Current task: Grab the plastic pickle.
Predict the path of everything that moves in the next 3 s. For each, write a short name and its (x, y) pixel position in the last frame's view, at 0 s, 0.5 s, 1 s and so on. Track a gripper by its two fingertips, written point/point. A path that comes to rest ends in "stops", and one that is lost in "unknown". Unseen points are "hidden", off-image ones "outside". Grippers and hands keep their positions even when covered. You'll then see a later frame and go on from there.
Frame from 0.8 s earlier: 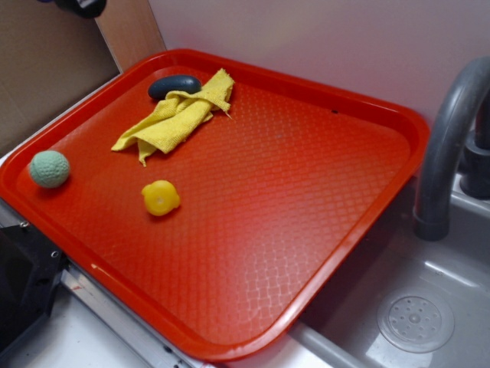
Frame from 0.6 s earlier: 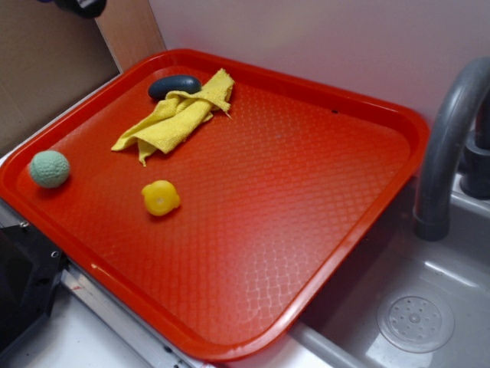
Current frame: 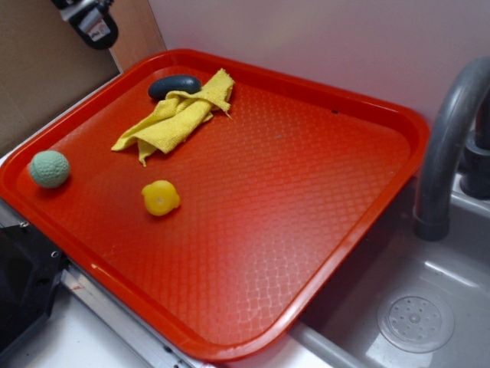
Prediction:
dark green plastic pickle: (175, 87) (175, 87) (175, 87) (175, 87) (178, 89) (179, 91) (154, 38)
yellow cloth: (178, 118) (178, 118) (178, 118) (178, 118) (185, 119) (189, 120) (189, 118)
robot's right gripper: outside/(115, 21) (144, 1)/(142, 37) (157, 27)/(156, 61) (159, 55)/(158, 86) (189, 79)/(182, 108) (190, 86)/(186, 106) (161, 36)/(166, 57)

